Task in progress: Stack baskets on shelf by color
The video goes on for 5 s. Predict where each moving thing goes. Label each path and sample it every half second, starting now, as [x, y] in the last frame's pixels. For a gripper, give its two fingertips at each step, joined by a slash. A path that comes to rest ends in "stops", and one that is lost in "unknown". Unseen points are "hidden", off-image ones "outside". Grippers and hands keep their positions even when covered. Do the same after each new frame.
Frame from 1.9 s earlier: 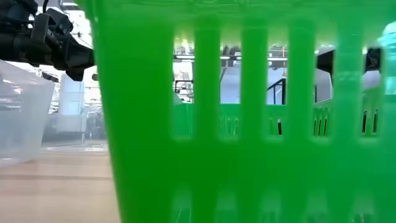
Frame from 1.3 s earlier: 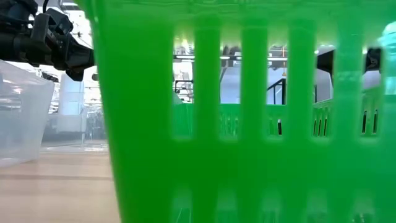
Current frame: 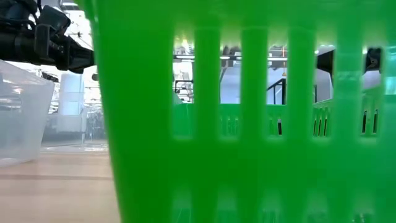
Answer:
left gripper: [114, 58]/[110, 61] [114, 55]/[110, 58] [112, 44]/[109, 46] [110, 30]/[107, 32] [111, 32]/[107, 34] [111, 37]/[108, 40] [112, 41]/[108, 44] [112, 45]/[108, 47] [113, 48]/[109, 51] stops
right gripper: [301, 62]/[304, 63] [301, 42]/[305, 44] [302, 32]/[308, 32] [303, 23]/[312, 23] [306, 55]/[322, 56] [309, 97]/[335, 98] [311, 109]/[332, 110] [313, 114]/[326, 115] [314, 119]/[319, 119] [301, 45]/[306, 45] [272, 8]/[277, 8]

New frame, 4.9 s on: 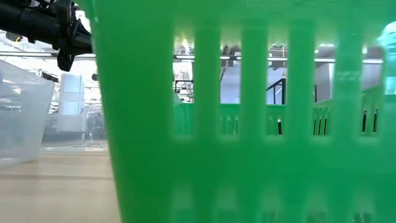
clear plastic basket: hidden hidden [228, 84] [205, 74] [206, 101] [218, 115] [222, 119] stops
left gripper: [113, 48]/[109, 51] [113, 48]/[109, 51] [112, 59]/[108, 61] [110, 63]/[107, 65] [110, 64]/[106, 66] [110, 65]/[106, 67] [110, 65]/[106, 67] [110, 67]/[106, 69] [110, 69]/[106, 71] [110, 70]/[106, 72] [109, 72]/[105, 74]
right gripper: [278, 6]/[283, 6] [247, 15]/[252, 15] [219, 60]/[223, 61] [218, 80]/[221, 81] [226, 106]/[230, 106] [238, 111]/[243, 111] [238, 111]/[249, 111] [220, 97]/[229, 96] [210, 95]/[217, 93] [221, 102]/[227, 102] [237, 96]/[242, 96]

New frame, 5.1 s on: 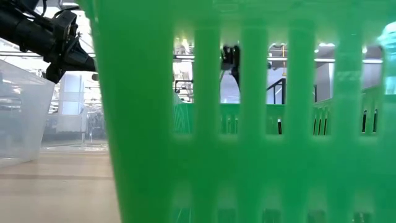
right gripper: [240, 94]/[245, 94] [219, 95]/[223, 95] [229, 109]/[233, 109] [239, 110]/[244, 110] [237, 95]/[240, 95] [245, 60]/[248, 60] [244, 42]/[248, 42] [228, 69]/[231, 69] [223, 92]/[226, 91] [233, 103]/[236, 103] [239, 103]/[242, 103]

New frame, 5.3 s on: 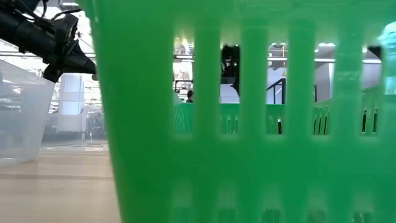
clear plastic basket: [222, 121] [222, 121] [222, 121] [222, 121] [222, 121] [222, 121] [222, 121] [222, 121] [219, 121] [215, 121] [209, 121]
right gripper: [243, 104]/[246, 104] [247, 101]/[250, 101] [240, 95]/[244, 95] [240, 98]/[244, 98] [242, 92]/[246, 92] [247, 88]/[250, 88] [249, 87]/[252, 87] [239, 90]/[243, 90] [231, 101]/[236, 101] [228, 111]/[232, 111] [236, 108]/[240, 108]

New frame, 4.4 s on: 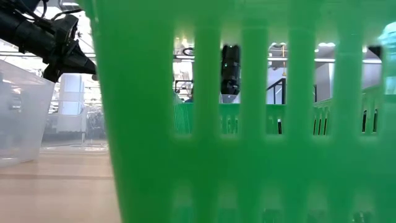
clear plastic basket: [217, 121] [210, 121] [204, 121] stops
left gripper: [108, 75]/[104, 77] [108, 75]/[104, 77] [108, 75]/[104, 77] [97, 65]/[94, 68] [107, 57]/[103, 59] stops
right gripper: [226, 111]/[231, 111] [234, 109]/[239, 109] [243, 106]/[246, 106] [251, 62]/[255, 62] [275, 29]/[280, 29] [310, 45]/[319, 45] [327, 90]/[345, 89] [308, 125]/[330, 125] [311, 124]/[318, 124] [283, 77]/[289, 77] [230, 41]/[235, 41]

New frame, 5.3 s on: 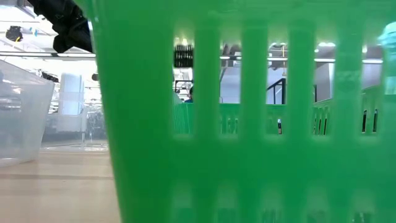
black mesh basket: [184, 56] [187, 92] [191, 116] hidden hidden hidden hidden hidden hidden hidden hidden
left gripper: [109, 57]/[105, 59] [109, 57]/[105, 59] [109, 57]/[105, 59] [109, 57]/[105, 59] [109, 57]/[105, 59] [109, 57]/[105, 59] [109, 57]/[105, 59] [95, 63]/[92, 66] [88, 66]/[85, 69] [92, 75]/[87, 77] [100, 88]/[92, 89]
right gripper: [203, 50]/[208, 50] [200, 88]/[205, 88] [203, 112]/[208, 112] [204, 113]/[211, 113] [202, 111]/[214, 111] [204, 102]/[215, 102] [205, 93]/[216, 92] [233, 53]/[244, 53] [249, 28]/[259, 28] [251, 25]/[260, 25] [251, 25]/[260, 25]

